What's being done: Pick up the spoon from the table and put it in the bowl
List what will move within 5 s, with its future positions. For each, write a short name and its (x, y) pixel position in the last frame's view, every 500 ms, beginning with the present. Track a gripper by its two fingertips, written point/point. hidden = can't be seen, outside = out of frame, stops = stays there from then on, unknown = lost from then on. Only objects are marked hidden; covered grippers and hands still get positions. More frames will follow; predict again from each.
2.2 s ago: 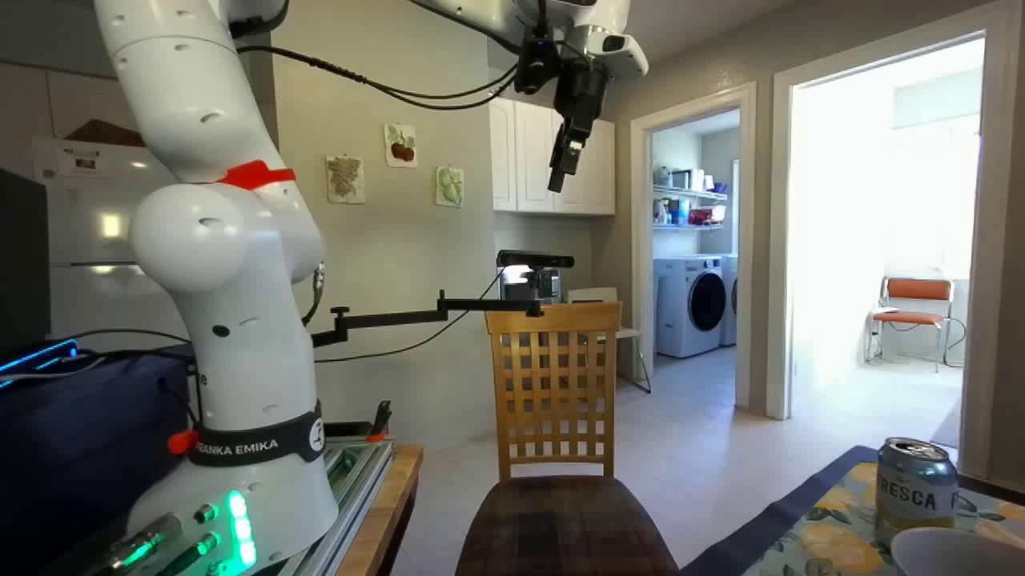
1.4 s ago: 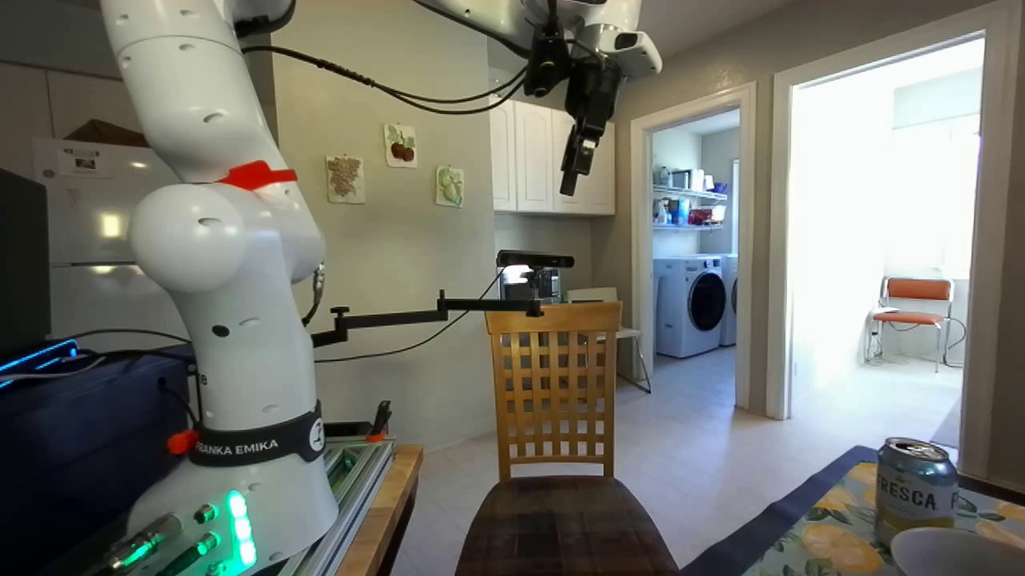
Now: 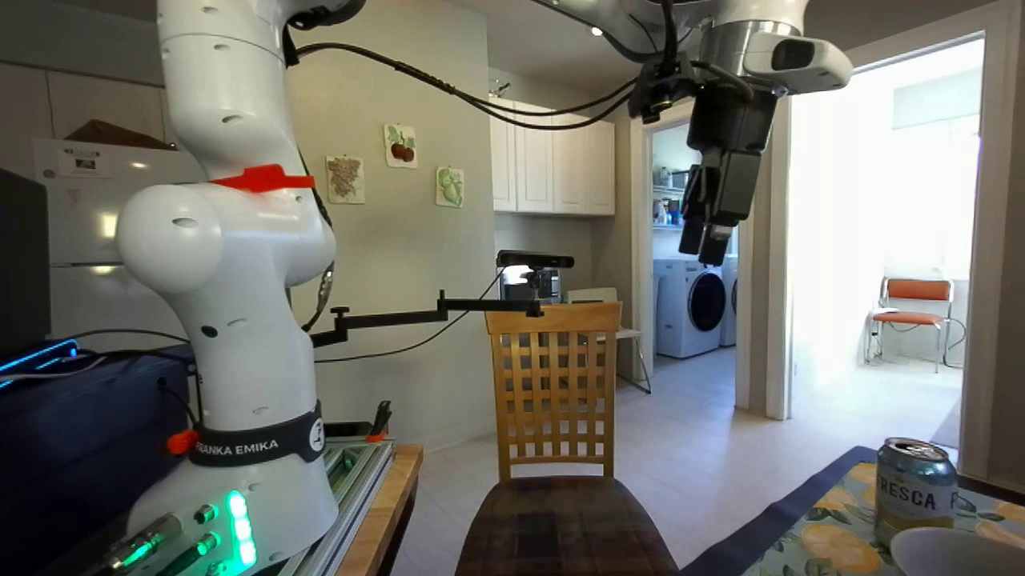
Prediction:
gripper: (712, 263)/(690, 255) (707, 273)/(690, 262) (742, 340)/(724, 320) (781, 450)/(760, 398) (801, 486)/(779, 420) (795, 502)/(775, 435) (829, 559)/(804, 478) (845, 574)/(822, 485) outside/(827, 486) outside/(827, 489) outside/(843, 519)

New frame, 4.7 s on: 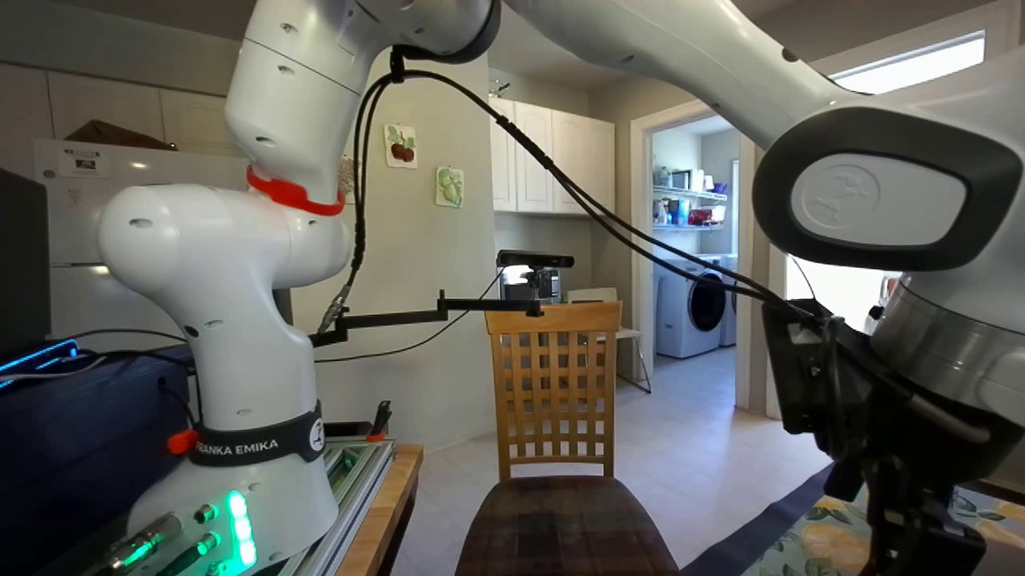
gripper: outside/(836, 504) outside/(855, 531) outside/(871, 537) outside/(848, 533) outside outside outside outside outside outside outside

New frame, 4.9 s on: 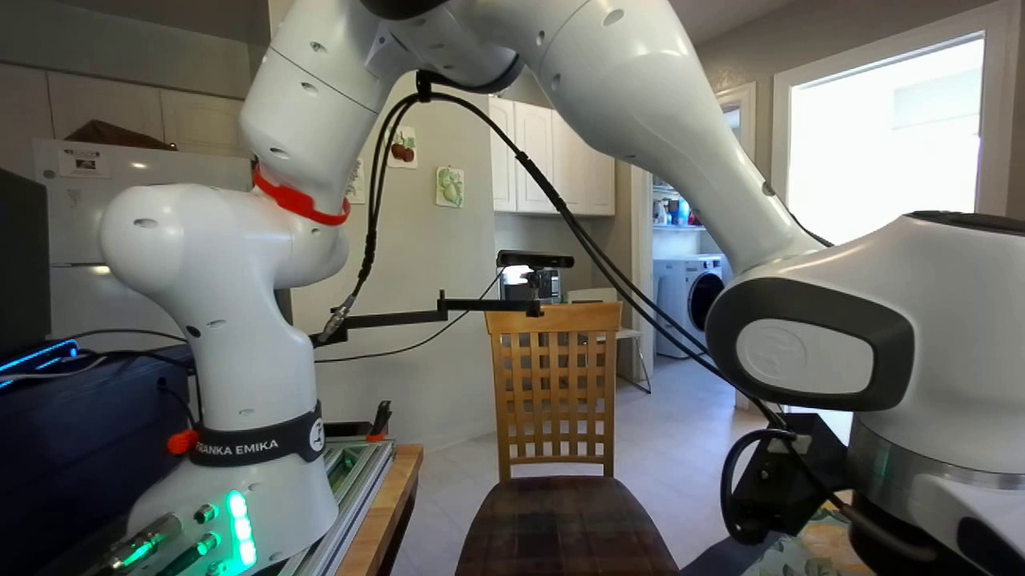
metal spoon: hidden hidden hidden hidden hidden hidden hidden (889, 536) (862, 518) (886, 505) (900, 537)
gripper: outside outside outside outside outside outside outside (865, 547)/(862, 532) (812, 525)/(808, 511) (835, 507)/(829, 494) (870, 541)/(862, 526)

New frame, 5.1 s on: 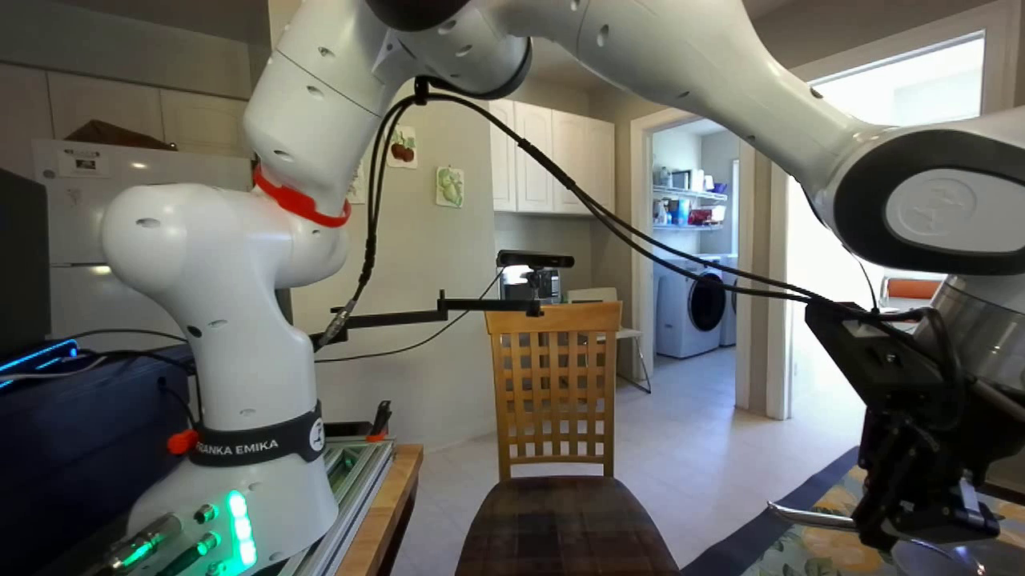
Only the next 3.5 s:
metal spoon: (902, 542) (915, 554) (918, 566) (917, 574) stops
gripper: (873, 547)/(865, 532) (888, 562)/(879, 547) outside/(894, 566) outside outside outside/(945, 554) outside/(1003, 412) outside/(977, 322)

